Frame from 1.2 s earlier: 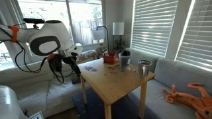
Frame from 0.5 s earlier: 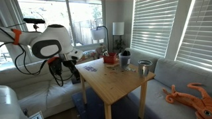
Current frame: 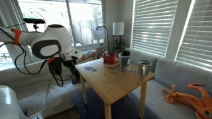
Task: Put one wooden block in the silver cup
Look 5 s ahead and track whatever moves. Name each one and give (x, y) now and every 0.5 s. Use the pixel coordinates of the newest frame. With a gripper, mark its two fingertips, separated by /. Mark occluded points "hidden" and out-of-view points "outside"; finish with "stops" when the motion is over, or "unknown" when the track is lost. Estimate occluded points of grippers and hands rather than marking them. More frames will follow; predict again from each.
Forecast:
gripper: (78, 79)/(73, 73) (79, 78)/(74, 71) (90, 62)/(85, 55) (97, 57)/(92, 50) (97, 60)/(94, 53) (106, 63)/(104, 58) (108, 60)/(105, 56) (107, 61)/(105, 57) (109, 66)/(107, 63) (111, 67)/(109, 64) (110, 68)/(109, 67)

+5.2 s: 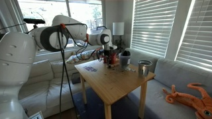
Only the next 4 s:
wooden block: (110, 66) (110, 63) (110, 60) (111, 57) (131, 57) (139, 56) (146, 52) (147, 55) (147, 58)
gripper: (110, 67)/(109, 66) (107, 66)/(106, 65) (105, 58)/(105, 57) (110, 59)/(110, 58) (132, 59)/(132, 59) (138, 59)/(138, 57) (147, 52)/(147, 50) (149, 56)/(148, 54) (146, 60)/(145, 58)

